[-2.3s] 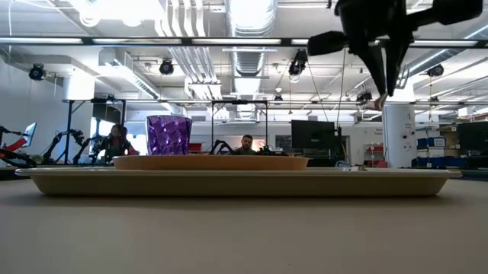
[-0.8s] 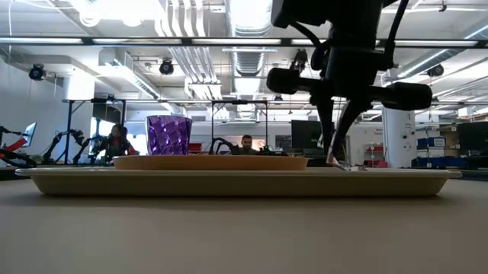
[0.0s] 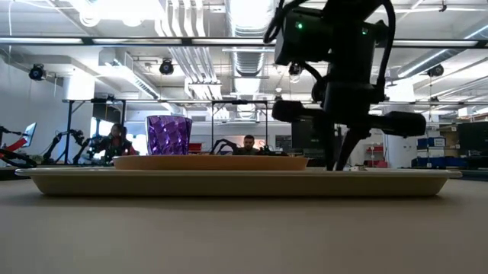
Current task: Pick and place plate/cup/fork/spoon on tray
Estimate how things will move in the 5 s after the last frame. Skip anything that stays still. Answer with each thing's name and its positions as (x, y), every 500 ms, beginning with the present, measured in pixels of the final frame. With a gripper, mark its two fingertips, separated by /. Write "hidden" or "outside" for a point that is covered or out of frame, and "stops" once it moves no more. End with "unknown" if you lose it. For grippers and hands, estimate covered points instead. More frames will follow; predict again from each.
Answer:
orange plate: (210, 165) (210, 165) (210, 165) (210, 165) (210, 165) (210, 165) (210, 165) (210, 165) (210, 165) (204, 165) (198, 165)
robot's right gripper: (331, 178)/(330, 178) (318, 171)/(315, 170) (321, 169)/(318, 168) (311, 102)/(310, 101) (300, 64)/(301, 65) (298, 79)/(301, 80) (355, 79)/(360, 82) (371, 86)/(386, 89) (316, 124)/(334, 128) (298, 154)/(299, 154) (304, 160)/(305, 160)

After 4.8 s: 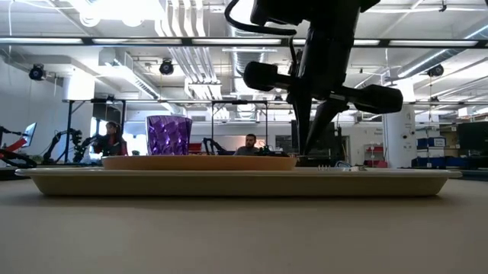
metal fork: (324, 170) (324, 170) (324, 170) (324, 170) (324, 170) (324, 170) (324, 170) (330, 170) (335, 170) stops
orange plate: (199, 165) (196, 165) (196, 165) (196, 165) (196, 165) (196, 165) (196, 165) (191, 165) (182, 165) (168, 165) (168, 165)
metal spoon: (354, 170) (354, 170) (354, 170) (354, 170) (354, 170) (354, 170) (354, 170) (363, 170) (371, 170) stops
robot's right gripper: (301, 152)/(301, 152) (298, 169)/(298, 169) (311, 170)/(312, 170) (306, 169)/(306, 169) (310, 174)/(310, 174) (315, 178)/(316, 178) (299, 163)/(299, 163) (298, 193)/(299, 193) (319, 177)/(320, 177) (280, 167)/(281, 167) (299, 169)/(300, 169)

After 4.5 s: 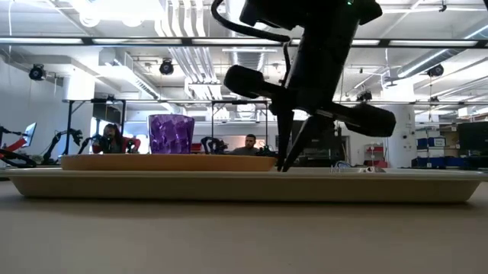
metal fork: (335, 170) (335, 170) (335, 170) (335, 170) (335, 170) (335, 170) (335, 170) (335, 170) (335, 170) (331, 170) (325, 170)
orange plate: (168, 165) (168, 165) (168, 165) (168, 165) (168, 165) (168, 165) (168, 165) (168, 165) (168, 165) (164, 165) (158, 165)
beige tray: (243, 185) (243, 185) (243, 185) (243, 185) (243, 185) (243, 185) (243, 185) (243, 185) (243, 185) (238, 185) (229, 184)
metal spoon: (371, 170) (371, 170) (371, 170) (371, 170) (371, 170) (371, 170) (371, 170) (371, 170) (371, 170) (366, 170) (358, 170)
robot's right gripper: (280, 167)/(281, 167) (299, 169)/(300, 169) (315, 178)/(315, 178) (324, 179)/(325, 180) (327, 168)/(328, 168) (391, 150)/(392, 150) (398, 164)/(398, 163) (405, 167)/(406, 167) (402, 184)/(403, 184) (396, 197)/(397, 197) (378, 195)/(379, 195)

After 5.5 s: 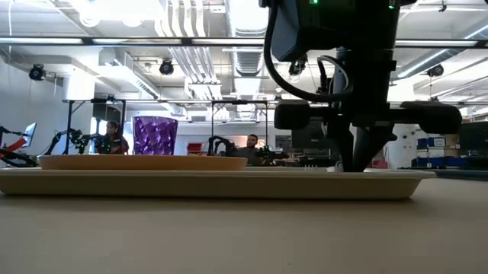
orange plate: (143, 165) (143, 165) (143, 165) (143, 165) (143, 165) (144, 165) (145, 165) (153, 165) (159, 165) (160, 165) (165, 165)
robot's right gripper: (352, 183)/(352, 183) (328, 168)/(329, 168) (274, 184)/(274, 184) (278, 186)/(279, 186) (292, 166)/(293, 166) (234, 152)/(234, 152) (227, 163)/(227, 164) (262, 124)/(262, 124) (229, 176)/(230, 176) (247, 162)/(247, 163) (255, 163)/(256, 163)

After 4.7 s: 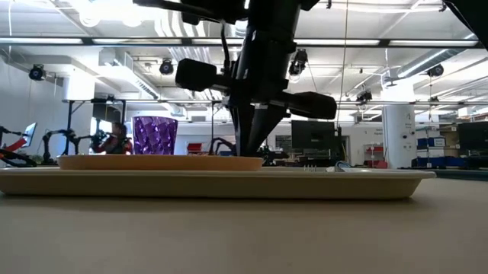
metal fork: (310, 170) (310, 170) (310, 170) (310, 170) (310, 170) (313, 170) (320, 169) (326, 169) (331, 169) stops
orange plate: (161, 165) (169, 165) (178, 165) (183, 165) (183, 165) (189, 165) (204, 165) (220, 165) (230, 165) stops
beige tray: (207, 183) (207, 183) (207, 183) (207, 183) (207, 183) (213, 183) (231, 183) (248, 182) (257, 181) stops
purple cup: (155, 145) (155, 145) (155, 145) (155, 145) (155, 145) (158, 145) (167, 145) (176, 145) stops
metal spoon: (338, 170) (338, 170) (338, 170) (338, 170) (338, 170) (340, 170) (346, 169) (352, 169) (357, 169) stops
robot's right gripper: (242, 161)/(243, 161) (258, 164)/(259, 164) (246, 130)/(246, 130) (268, 110)/(268, 110) (313, 141)/(313, 141) (314, 167)/(315, 166) (336, 182)/(336, 182) (350, 182)/(350, 182) (348, 180)/(349, 179) (287, 81)/(287, 81) outside

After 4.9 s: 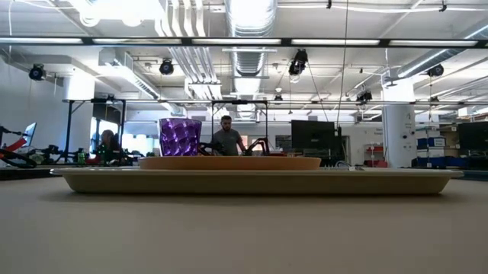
robot's left gripper: outside outside outside outside outside outside outside (93, 16)/(77, 3) (124, 63)/(118, 56) stops
robot's right gripper: outside outside outside outside outside outside outside outside (392, 58)/(392, 59) (394, 77)/(394, 77) (386, 75)/(386, 75)

